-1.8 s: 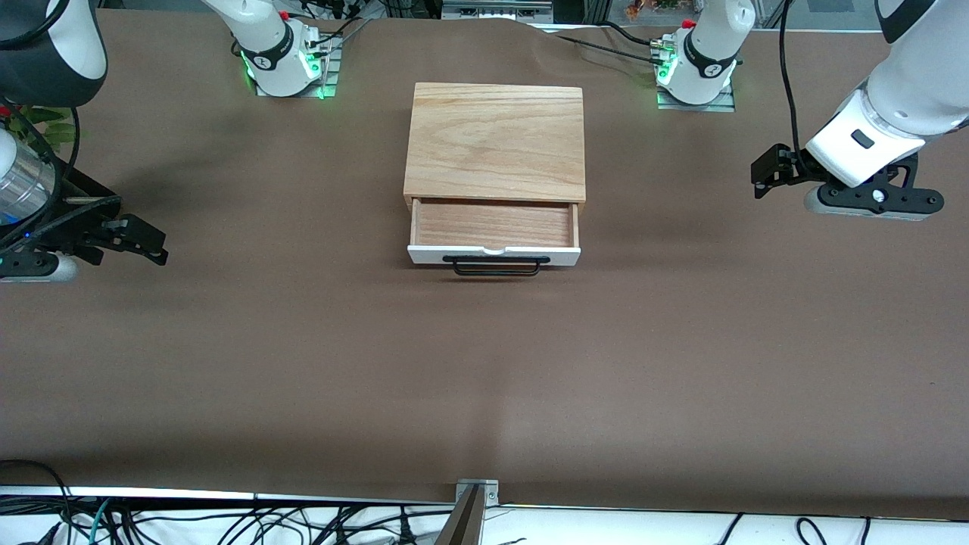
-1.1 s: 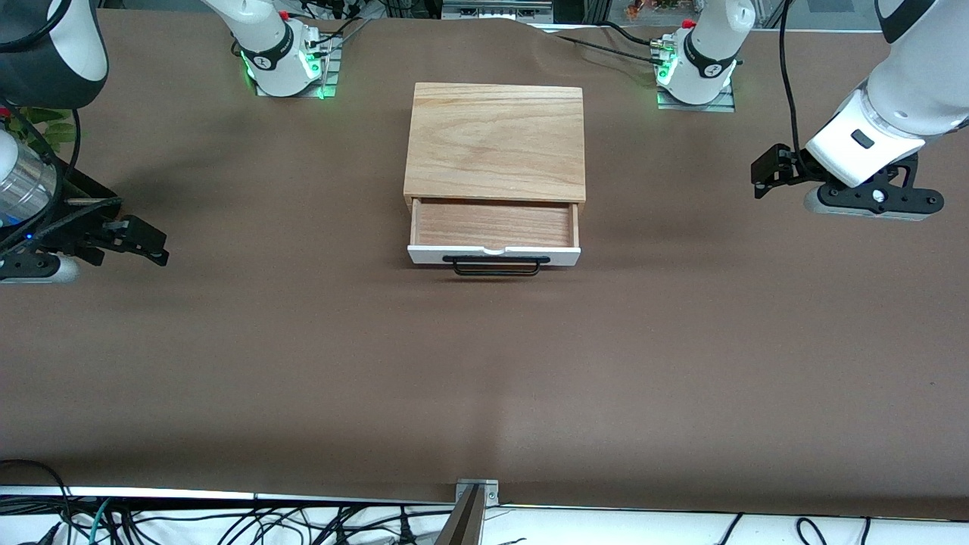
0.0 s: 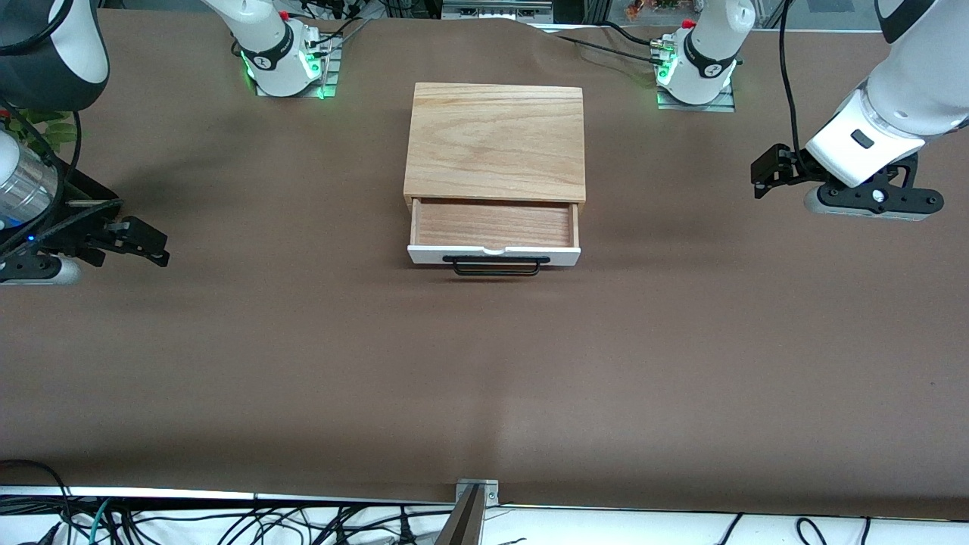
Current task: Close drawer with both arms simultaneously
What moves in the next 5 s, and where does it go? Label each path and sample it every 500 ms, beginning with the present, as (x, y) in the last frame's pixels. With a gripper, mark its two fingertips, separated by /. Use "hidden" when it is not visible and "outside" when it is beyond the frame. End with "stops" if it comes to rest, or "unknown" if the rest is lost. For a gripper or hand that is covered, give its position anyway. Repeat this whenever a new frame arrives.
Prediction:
robot's left gripper: (757, 192)/(820, 197) (757, 192)/(820, 197) (757, 192)/(820, 197) (741, 190)/(801, 197) (664, 218)/(717, 231) (579, 261)/(622, 275) (538, 286)/(579, 299) (529, 275)/(570, 288) (530, 267)/(569, 278) (526, 256)/(564, 266) (526, 251)/(563, 261)
robot's right gripper: (106, 262)/(165, 262) (108, 263)/(167, 263) (162, 273)/(219, 267) (256, 304)/(308, 292) (319, 319)/(367, 303) (363, 313)/(407, 294) (395, 304)/(436, 284) (426, 289)/(465, 271) (430, 286)/(469, 268) (433, 278)/(471, 260) (431, 273)/(469, 255)

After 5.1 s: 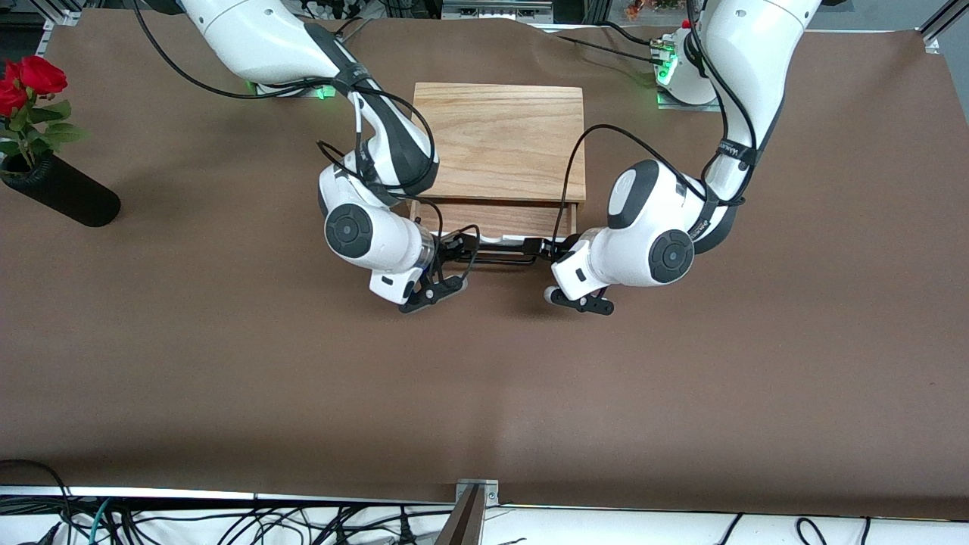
white-fronted drawer with black handle: (494, 194) (494, 178) (494, 163) stops
robot's left gripper: (526, 249)/(563, 259) (525, 237)/(562, 247) (527, 223)/(565, 233) (529, 209)/(567, 219) (530, 210)/(568, 219) (543, 230)/(583, 240) (614, 247)/(659, 255) (663, 240)/(715, 249) (736, 228)/(797, 231) (772, 193)/(834, 194) (782, 193)/(843, 194)
robot's right gripper: (433, 271)/(471, 254) (441, 255)/(478, 237) (442, 235)/(478, 217) (442, 231)/(478, 214) (444, 234)/(480, 216) (443, 238)/(480, 220) (443, 236)/(479, 218) (443, 231)/(479, 213) (443, 229)/(480, 212) (448, 225)/(485, 208) (441, 239)/(480, 220)

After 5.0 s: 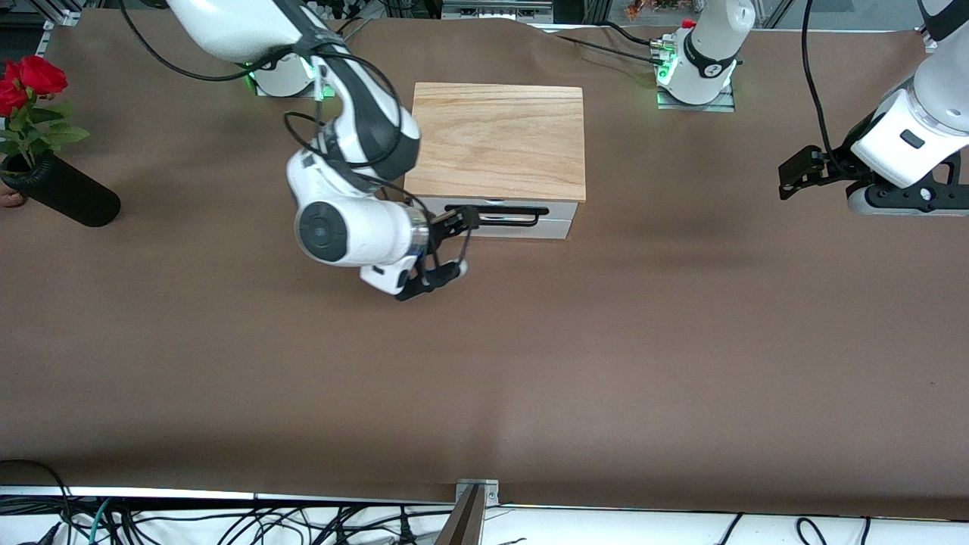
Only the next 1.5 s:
robot's right gripper: (436, 242)/(475, 223) (351, 290)/(395, 268) (240, 320)/(290, 307) (124, 328)/(183, 321)

